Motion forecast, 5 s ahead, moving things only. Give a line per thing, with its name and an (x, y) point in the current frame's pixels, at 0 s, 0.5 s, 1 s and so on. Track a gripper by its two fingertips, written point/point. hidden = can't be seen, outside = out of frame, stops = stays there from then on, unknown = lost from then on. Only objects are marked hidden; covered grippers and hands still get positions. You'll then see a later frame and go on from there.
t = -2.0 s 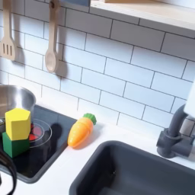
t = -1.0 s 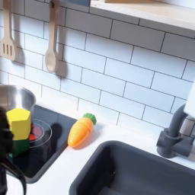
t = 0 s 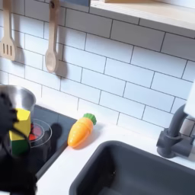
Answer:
black robot gripper: (35, 189)/(12, 193) (40, 139)/(16, 157) (36, 125)/(8, 140) (31, 121)/(3, 132) (27, 97)/(0, 109) (24, 67)/(2, 78) (24, 50)/(5, 62) (24, 37)/(6, 52) (24, 36)/(14, 51) (26, 37)/(21, 51) (29, 39)/(27, 50)

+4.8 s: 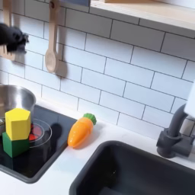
black robot gripper: (27, 38)/(24, 51) (31, 39)/(30, 48) outside outside outside outside outside outside outside outside outside

